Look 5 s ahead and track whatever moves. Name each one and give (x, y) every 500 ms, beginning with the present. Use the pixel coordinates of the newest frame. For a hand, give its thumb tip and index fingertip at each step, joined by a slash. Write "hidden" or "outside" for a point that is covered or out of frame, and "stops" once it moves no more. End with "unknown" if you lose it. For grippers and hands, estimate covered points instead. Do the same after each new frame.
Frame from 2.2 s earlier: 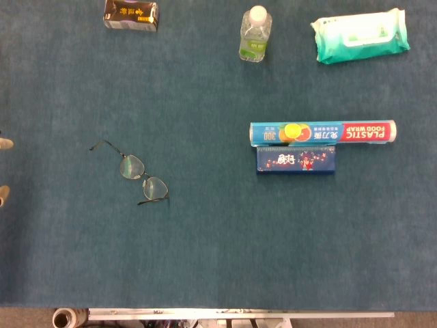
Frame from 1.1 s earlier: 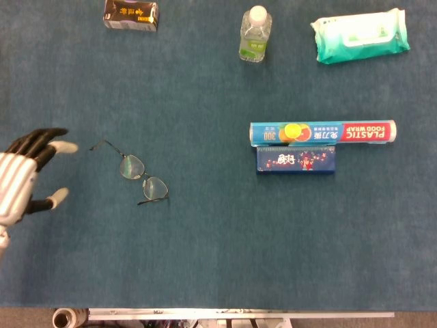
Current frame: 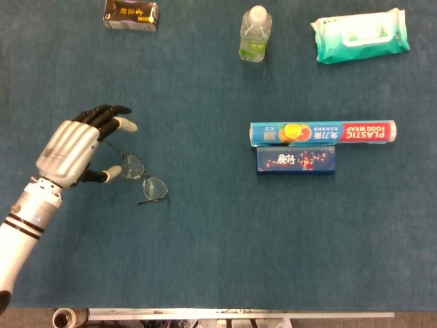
wire-frame eyeglasses: (141, 176) (141, 176) (141, 176) (141, 176) (133, 170) (123, 161) (114, 155) (114, 155) (115, 156) (116, 158) (115, 162)
five-fingered robot hand: (119, 168)/(136, 128) (122, 155)/(135, 115) (117, 147)/(127, 105) (111, 141)/(117, 99) (98, 139)/(103, 98) (80, 140)/(83, 99) (63, 146)/(67, 104) (54, 143)/(58, 95) (68, 137)/(72, 87) (96, 138)/(102, 89) (113, 150)/(121, 103)

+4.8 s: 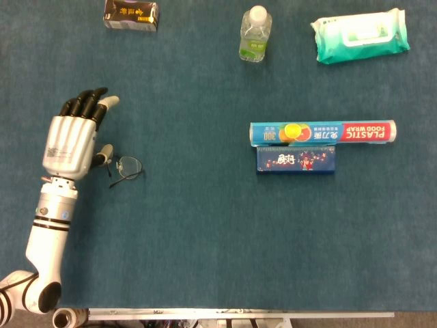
five-fingered robot hand: (110, 146)/(117, 99) (119, 156)/(128, 110) (126, 157)/(137, 113) (124, 152)/(135, 107) (116, 155)/(126, 107) (108, 171)/(116, 119) (127, 186)/(137, 136) (130, 184)/(141, 135) (120, 172)/(129, 126) (113, 164)/(121, 119) (111, 161)/(120, 120)

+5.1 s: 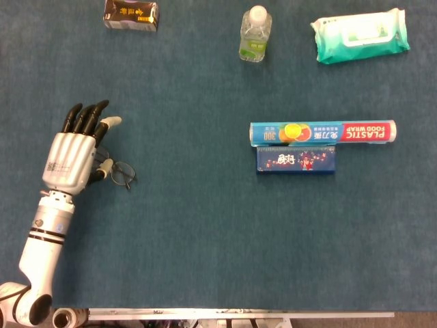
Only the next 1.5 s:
wire-frame eyeglasses: (111, 165) (111, 174) stops
five-fingered robot hand: (111, 161)/(120, 120) (113, 167)/(123, 124) (113, 166)/(123, 120) (69, 169)/(82, 120)

